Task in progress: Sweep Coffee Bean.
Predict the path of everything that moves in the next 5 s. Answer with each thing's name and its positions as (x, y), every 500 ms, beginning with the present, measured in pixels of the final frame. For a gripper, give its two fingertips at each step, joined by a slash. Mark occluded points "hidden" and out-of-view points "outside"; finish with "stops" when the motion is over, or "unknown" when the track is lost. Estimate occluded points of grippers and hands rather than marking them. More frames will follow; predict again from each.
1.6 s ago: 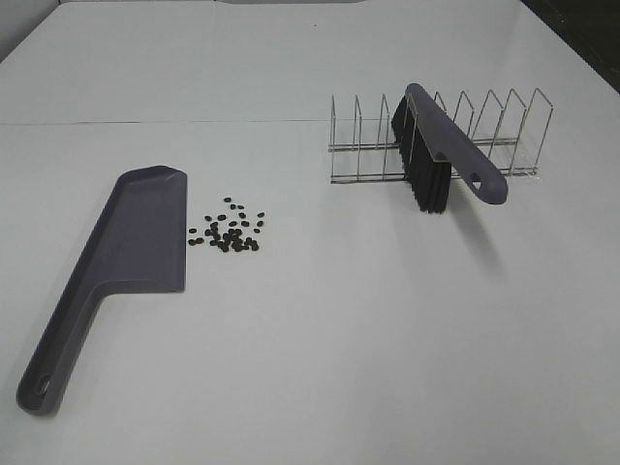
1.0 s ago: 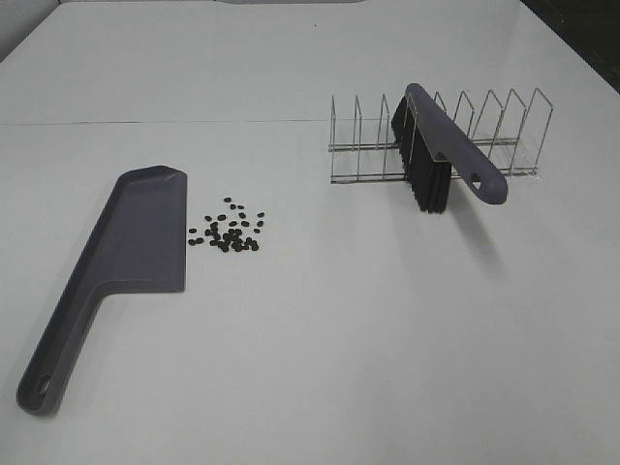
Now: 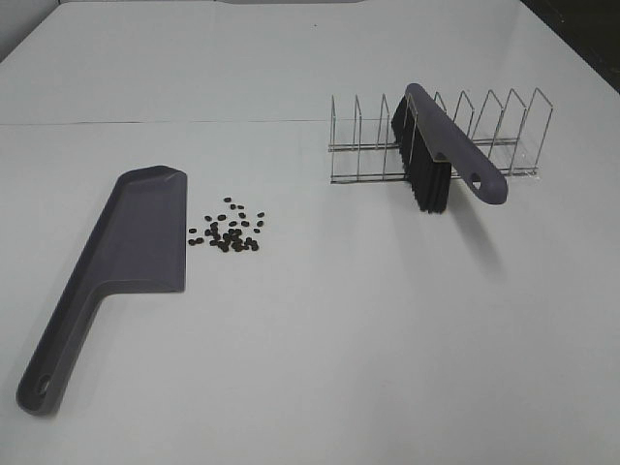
left gripper: outside outside outside outside outside outside outside (3, 226)/(30, 217) (13, 270)/(63, 262) (23, 314)/(97, 306) (25, 321)/(95, 316)

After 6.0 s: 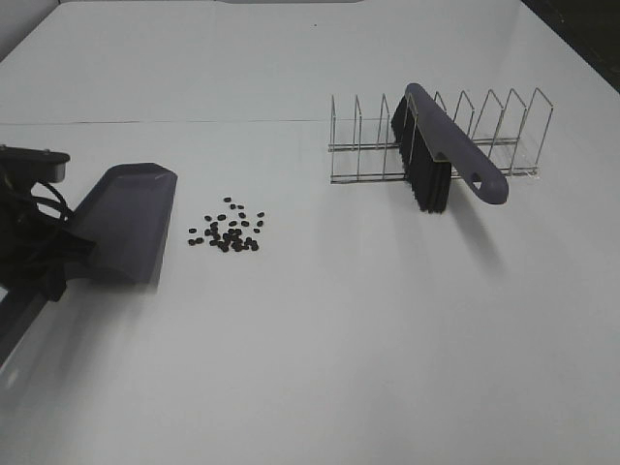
grey dustpan: (94, 254) (83, 250) (73, 251) (66, 252) stops
grey brush with black bristles: (441, 151) (441, 151) (441, 151) (441, 151) (441, 151) (441, 151) (441, 151) (440, 151) (445, 147) (469, 99) (518, 85)
left gripper: (23, 298)/(55, 300) (13, 299)/(42, 302) (6, 305)/(28, 309) (0, 311)/(17, 315) stops
right gripper: outside outside outside outside outside (469, 20)/(539, 30) (418, 106)/(474, 113) (413, 141)/(463, 144) (427, 147)/(455, 143) (445, 99)/(478, 94) (487, 90)/(531, 83)

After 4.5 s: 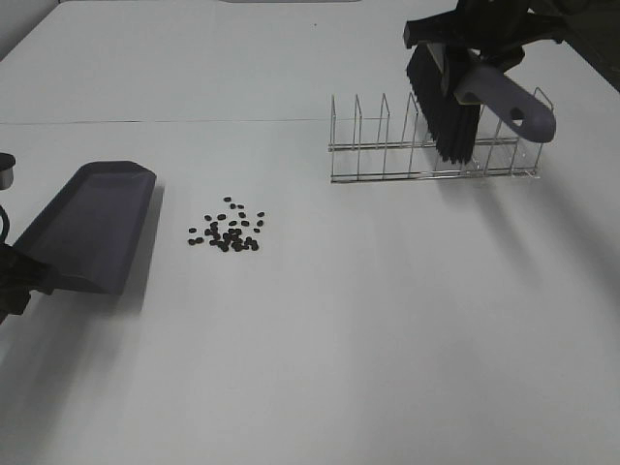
grey dustpan: (66, 256) (65, 257) (62, 261) (77, 263) (82, 264) (85, 271) stops
grey brush with black bristles: (471, 96) (515, 91) (466, 176) (407, 201) (346, 205) (293, 232) (247, 257) (195, 273) (159, 270) (170, 238) (212, 215)
dark coffee beans: (229, 232) (229, 232) (229, 232) (229, 232) (229, 232) (227, 232) (195, 236) (154, 252) (114, 269) (108, 275) (112, 275)
left gripper: (0, 311)/(17, 315) (0, 311)/(17, 315) (0, 312)/(11, 316) (0, 308)/(26, 312) (2, 318)/(34, 323) (5, 328)/(37, 333) stops
right gripper: (447, 96)/(480, 91) (484, 96)/(527, 89) (431, 178)/(472, 167) (373, 207)/(402, 194) (320, 213)/(345, 201) (268, 234)/(295, 222) (220, 259)/(252, 246) (175, 276)/(211, 267) (146, 268)/(182, 264) (155, 238)/(190, 231) (194, 218)/(227, 206)

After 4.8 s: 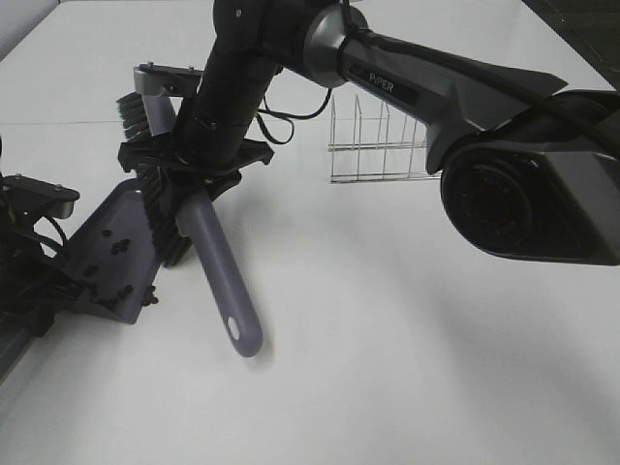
grey brush with black bristles: (187, 213) (249, 217) (257, 239) (184, 291) (149, 279) (173, 241) (225, 239) (182, 296) (162, 280) (152, 225) (168, 190)
dark coffee beans: (112, 275) (112, 275) (112, 275) hidden hidden (104, 282) (102, 283) (96, 285) stops
left gripper: (7, 329)/(39, 336) (7, 330)/(39, 337) (7, 331)/(40, 338) (7, 332)/(40, 339) (7, 332)/(40, 340) (6, 333)/(38, 340) (4, 333)/(36, 341) (1, 334)/(30, 343) stops
right gripper: (169, 215)/(203, 204) (231, 222)/(262, 208) (239, 248)/(270, 232) (167, 301)/(203, 286) (131, 287)/(170, 275) (153, 245)/(191, 234) (203, 237)/(241, 221) (162, 295)/(202, 276) (148, 285)/(180, 265) (143, 239)/(171, 221) (153, 205)/(184, 187)

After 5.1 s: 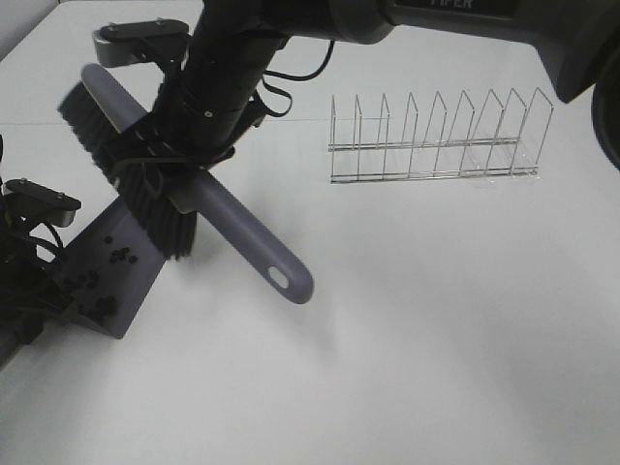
grey dustpan: (83, 280) (83, 280) (94, 280) (96, 280) (96, 280) (94, 278) (91, 276) (88, 273) stops
grey brush with black bristles: (174, 182) (188, 219) (170, 165) (246, 144) (352, 163) (410, 182) (433, 196) (457, 209) (457, 198) (452, 181) (447, 164)
dark coffee beans: (97, 284) (97, 284) (109, 280) (110, 279) (110, 279) (109, 275) (107, 268) (104, 262) stops
left gripper: (0, 334)/(28, 344) (0, 334)/(28, 344) (11, 335)/(43, 343) (13, 335)/(45, 343) (14, 335)/(46, 343) (17, 334)/(49, 341) (22, 332)/(56, 337) (28, 330)/(63, 333) stops
right gripper: (157, 198)/(189, 178) (173, 233)/(203, 213) (151, 175)/(187, 165) (222, 154)/(260, 138) (322, 167)/(358, 153) (379, 183)/(414, 171) (406, 196)/(440, 185) (433, 210)/(467, 200) (435, 199)/(468, 191) (431, 184)/(463, 176) (427, 168)/(458, 162)

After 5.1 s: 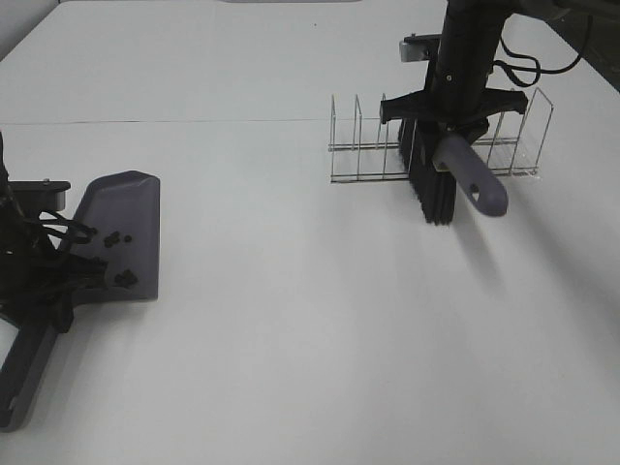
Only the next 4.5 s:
grey dustpan: (87, 272) (87, 272) (87, 272) (82, 269) (82, 247) (100, 229) (112, 246) stops
dark coffee beans: (104, 261) (104, 261) (103, 260) (99, 255) (99, 234) (115, 218) (127, 237) stops
left gripper: (29, 329)/(64, 332) (29, 329)/(64, 332) (28, 329)/(63, 332) (19, 325)/(57, 328) (18, 304)/(58, 307) (40, 282)/(77, 285) (53, 290)/(94, 294) (24, 267)/(108, 266) outside outside
right gripper: (426, 166)/(457, 160) (423, 163)/(456, 159) (411, 136)/(473, 138) (425, 72)/(495, 68) (461, 24)/(544, 22) (530, 91)/(617, 88) (579, 151)/(618, 150) (585, 151)/(618, 150) outside outside

